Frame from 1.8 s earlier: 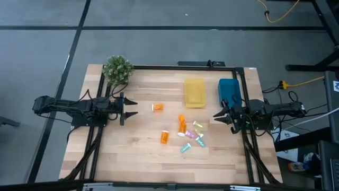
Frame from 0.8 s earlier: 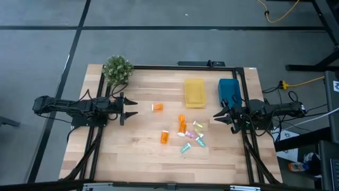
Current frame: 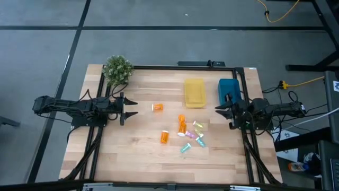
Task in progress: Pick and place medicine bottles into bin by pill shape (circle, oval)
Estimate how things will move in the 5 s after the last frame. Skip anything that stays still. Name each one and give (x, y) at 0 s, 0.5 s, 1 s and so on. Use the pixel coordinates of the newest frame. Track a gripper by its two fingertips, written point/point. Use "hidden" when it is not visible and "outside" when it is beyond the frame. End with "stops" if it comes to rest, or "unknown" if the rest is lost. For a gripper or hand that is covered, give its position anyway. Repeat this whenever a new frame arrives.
robot's left gripper: (138, 104)/(138, 112) (138, 104)/(138, 112) (138, 104)/(138, 112) (138, 104)/(138, 112) (137, 100)/(138, 108) stops
robot's right gripper: (216, 110)/(216, 108) (219, 103)/(218, 101) (208, 104)/(208, 101) (200, 108)/(200, 105) (197, 112)/(197, 109) (194, 112)/(195, 110) (197, 116)/(197, 113) (196, 115)/(197, 113) (193, 113)/(193, 111) stops

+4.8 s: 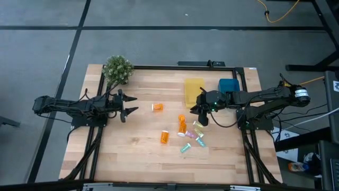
small yellow pill bottle: (198, 125) (198, 125) (198, 125) (198, 125) (198, 125) (198, 125) (198, 125) (198, 125) (198, 125) (195, 123) (192, 112)
robot's left gripper: (137, 99)/(139, 107) (137, 99)/(139, 107) (137, 99)/(139, 107) (138, 98)/(139, 106) (139, 94)/(141, 102) (147, 93)/(150, 101) (150, 96)/(152, 103) stops
robot's right gripper: (190, 112)/(191, 110) (191, 113)/(192, 110) (197, 110)/(198, 108) (196, 111)/(198, 107) (195, 111)/(198, 106) (195, 111)/(198, 106) (200, 121)/(202, 116) (201, 125)/(202, 121) (198, 128)/(200, 123) (197, 126)/(198, 123) (189, 113)/(191, 111)

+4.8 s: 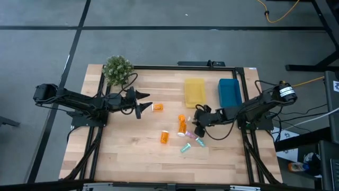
small yellow pill bottle: (192, 120) (191, 100) (193, 92) (191, 98) (190, 101) stops
robot's right gripper: (192, 122)/(193, 119) (191, 102)/(193, 99) (192, 96)/(195, 95) (192, 96)/(196, 93) (190, 102)/(193, 99) (199, 123)/(201, 120) (198, 133)/(200, 130) (199, 135)/(201, 132) (198, 129)/(200, 125) (197, 125)/(200, 122) (196, 123)/(198, 121)

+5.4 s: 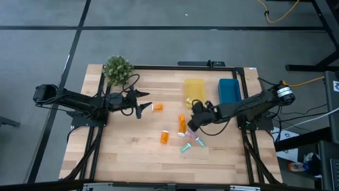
robot's right gripper: (191, 115)/(194, 112) (194, 94)/(197, 92) (194, 94)/(197, 92) (192, 93)/(196, 91) (191, 94)/(197, 90) (189, 100)/(194, 95) (192, 126)/(195, 120) (193, 134)/(195, 128) (192, 137)/(194, 132) stops

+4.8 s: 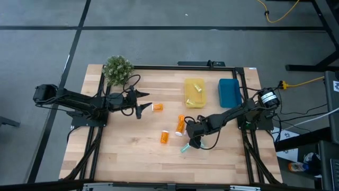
small purple pill bottle: (189, 134) hidden (197, 103) (197, 91) (196, 89) hidden (190, 94) stops
robot's right gripper: (191, 136)/(193, 131) (196, 131)/(197, 128) (199, 106)/(202, 104) (198, 96)/(201, 94) (196, 94)/(199, 92) (195, 94)/(199, 92) (195, 94)/(200, 92) (195, 94)/(200, 92) (192, 92)/(197, 89) stops

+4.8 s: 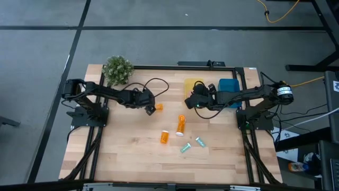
orange pill bottle: (157, 107) (167, 114) (168, 115) (176, 115) (181, 117) (186, 120) (190, 123) (194, 125) (200, 126) (212, 115) hidden
orange pill bottle: (181, 129) (181, 129) (181, 129) (181, 130) (181, 130) (181, 130) (186, 130) (193, 131) (202, 131) stops
orange pill bottle: (182, 119) (182, 119) (182, 119) (184, 121) (188, 124) (192, 128) (198, 130) (204, 129) (212, 130) stops
robot's left gripper: (145, 98)/(151, 103) (156, 103)/(161, 109) (158, 106)/(162, 113) (165, 111)/(168, 118) (186, 115)/(187, 122) (174, 106)/(175, 114) (152, 119)/(153, 128) (165, 133)/(166, 140) (193, 121)/(194, 129) (187, 111)/(188, 119) (155, 106)/(154, 115)
robot's right gripper: (192, 92)/(197, 89) (191, 93)/(196, 90) (191, 94)/(196, 91) (197, 92)/(202, 88) (198, 92)/(203, 87) (204, 85)/(210, 81) (221, 74)/(227, 71) (221, 72)/(227, 69) (220, 73)/(226, 70) (220, 77)/(225, 73) (215, 97)/(219, 93)

